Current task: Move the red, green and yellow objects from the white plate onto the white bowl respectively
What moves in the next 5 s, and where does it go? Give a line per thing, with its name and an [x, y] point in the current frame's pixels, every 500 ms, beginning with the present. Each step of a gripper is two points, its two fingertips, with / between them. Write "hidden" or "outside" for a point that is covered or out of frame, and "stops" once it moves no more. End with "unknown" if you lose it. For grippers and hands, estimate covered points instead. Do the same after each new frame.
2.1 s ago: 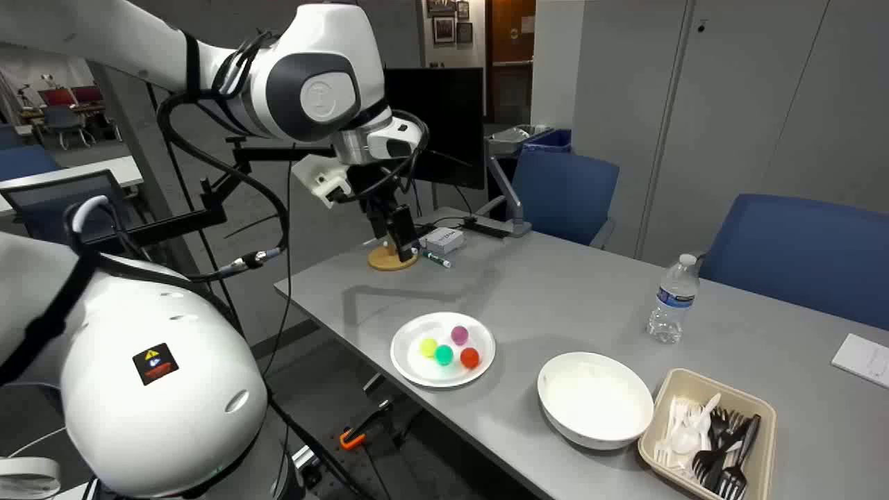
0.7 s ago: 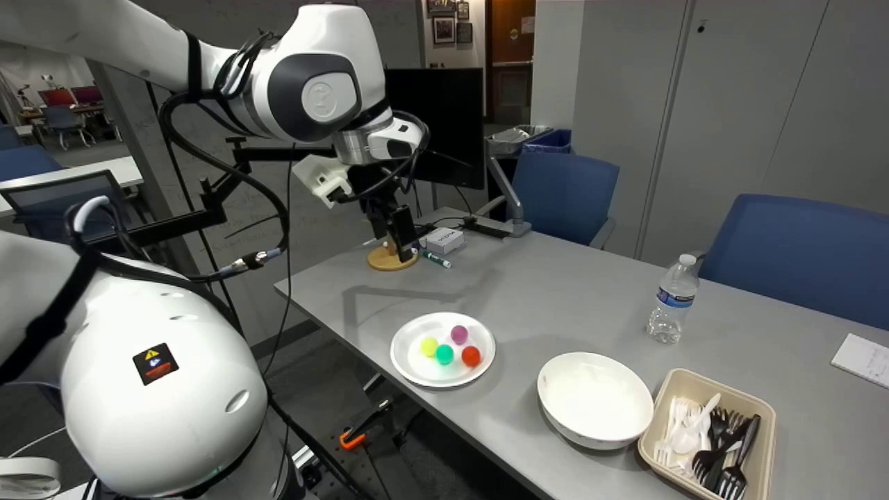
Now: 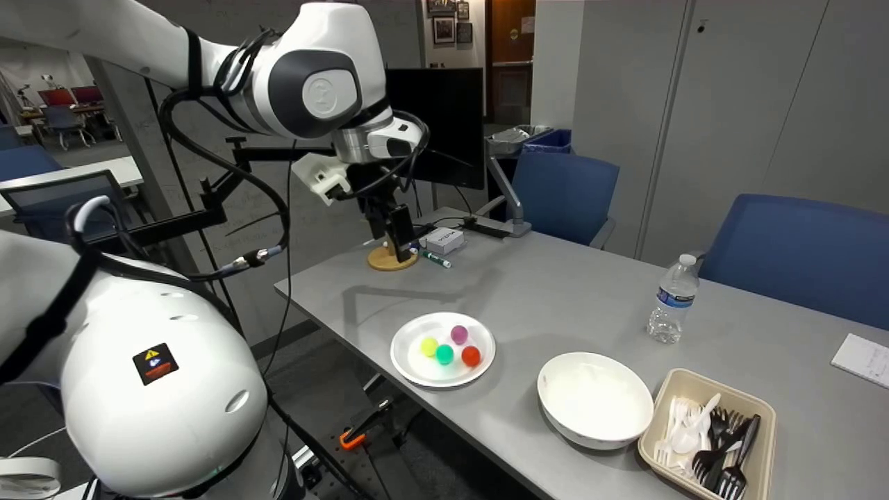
gripper: [405, 258]/[382, 237] [396, 264]/[376, 243] [396, 265]/[375, 244] [391, 269]/[372, 248] [390, 270]/[373, 247] [391, 270]/[374, 248] [404, 286]/[388, 263] [408, 295]/[394, 270] [404, 296]/[389, 273] [402, 305]/[387, 282] [407, 303]/[391, 281]

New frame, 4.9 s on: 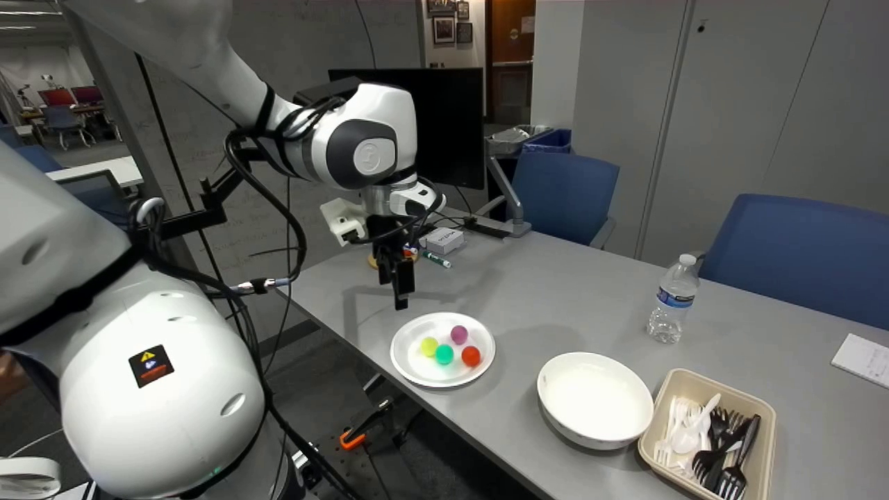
gripper: [402, 306]/[387, 283] [450, 307]/[433, 285] [457, 331]/[444, 306] [454, 336]/[442, 311] [470, 344]/[455, 318] [468, 354]/[458, 326] [470, 365]/[466, 335] [473, 371]/[470, 342] [467, 365]/[465, 342] [472, 363]/[471, 351] [472, 351]/[471, 340]

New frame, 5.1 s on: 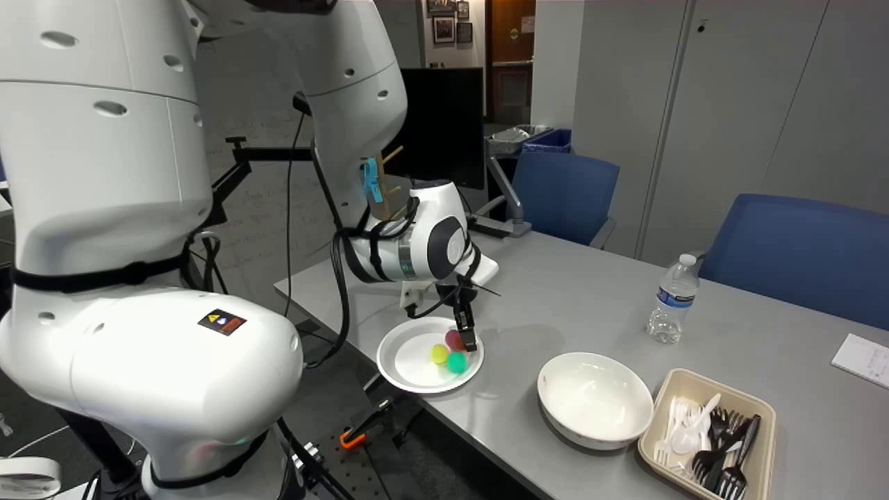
red ball: [461, 342] [467, 334] [473, 326] [495, 321] [551, 323] [578, 353] [581, 387] [568, 409] [607, 415] [591, 412] [578, 411]
purple ball: [454, 339] [451, 336] [447, 334] [442, 332] stops
gripper: [471, 348]/[469, 337] [473, 330]/[470, 321] [474, 330]/[471, 321] [511, 324]/[508, 314] [572, 326]/[569, 315] [595, 363]/[594, 350] [595, 399]/[596, 386] [584, 414]/[587, 394] [580, 412]/[586, 377] [568, 367]/[571, 335] [516, 323]/[518, 294]

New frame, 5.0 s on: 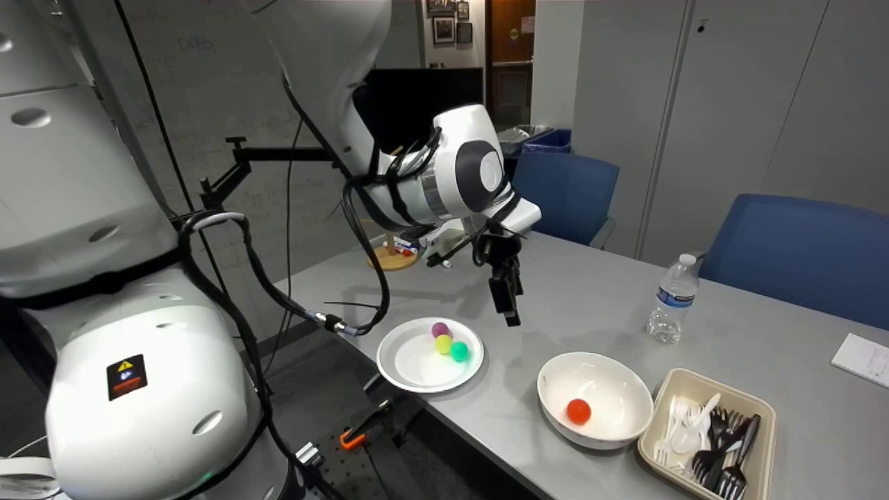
red ball: [578, 411] [601, 421] [590, 406] [588, 406] [603, 408] [598, 408] [594, 404] [597, 406] [599, 412] stops
gripper: [516, 323]/[518, 294] [503, 341]/[508, 313] [501, 344]/[506, 316] [482, 334]/[485, 307] [468, 338]/[475, 308] [455, 350]/[463, 320] [450, 355]/[458, 325] [452, 362]/[461, 332] [454, 366]/[460, 346] [454, 364]/[458, 350] [461, 346]/[464, 332]

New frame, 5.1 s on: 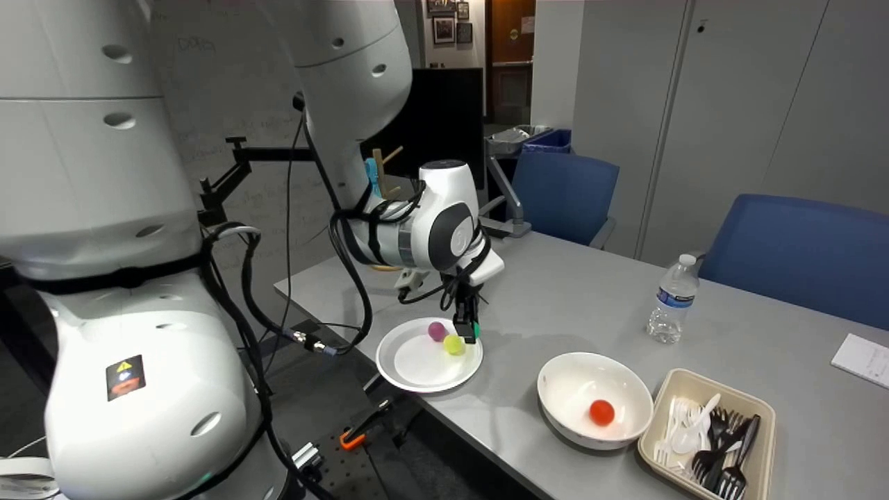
red ball: [601, 412] [600, 412] [600, 412] [600, 412] [600, 412] [602, 415] [600, 416] [597, 416] [593, 416] [581, 414] [584, 414]
green ball: [471, 331] [507, 318] [517, 318] [545, 337] [576, 360] [593, 389] [594, 395] [591, 396] [591, 399] [602, 408] [602, 406]
gripper: [470, 340]/[473, 326] [508, 328]/[510, 313] [518, 330]/[521, 315] [549, 337]/[553, 321] [574, 373]/[580, 356] [573, 392]/[584, 370] [569, 392]/[589, 358] [566, 368]/[584, 333] [509, 332]/[523, 298] [476, 306]/[482, 273] [460, 314]/[463, 282]

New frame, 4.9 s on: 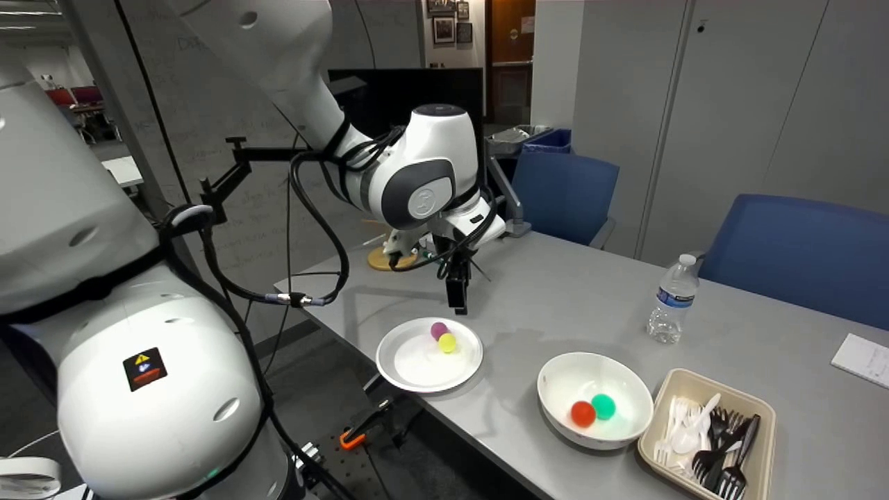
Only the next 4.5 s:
gripper: [462, 311]/[465, 279] [451, 331]/[456, 299] [447, 330]/[452, 299] [447, 331]/[449, 299] [447, 346]/[450, 314] [438, 354]/[441, 324] [444, 357]/[447, 329] [450, 359]/[454, 334] [448, 359]/[451, 341] [450, 356]/[452, 342]

